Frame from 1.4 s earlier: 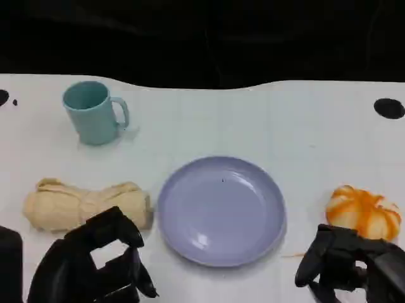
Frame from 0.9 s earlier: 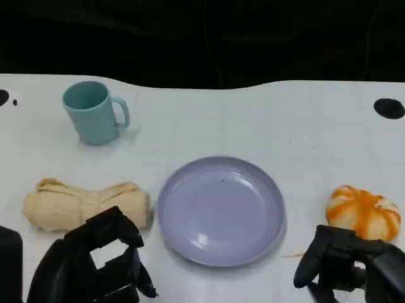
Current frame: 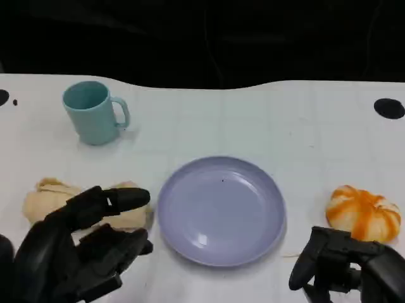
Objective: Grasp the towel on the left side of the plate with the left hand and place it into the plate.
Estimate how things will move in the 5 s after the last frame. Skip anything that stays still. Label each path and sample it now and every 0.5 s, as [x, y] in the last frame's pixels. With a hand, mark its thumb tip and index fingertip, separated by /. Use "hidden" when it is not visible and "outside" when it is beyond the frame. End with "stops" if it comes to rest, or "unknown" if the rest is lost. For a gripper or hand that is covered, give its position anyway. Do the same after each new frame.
rolled beige towel: [87, 207] [87, 207] [87, 207] [87, 207] [88, 208] [78, 187] [131, 167] [181, 165] [206, 190] [211, 195] [215, 199]
left robot hand: [144, 232]/[149, 196] [126, 238]/[138, 184] [109, 242]/[125, 177] [102, 237]/[118, 188] [107, 231]/[117, 194] [102, 209]/[109, 169] [147, 194]/[160, 145] [191, 194]/[211, 146] [206, 213]/[239, 173] [189, 206]/[222, 173] [172, 199]/[204, 172]

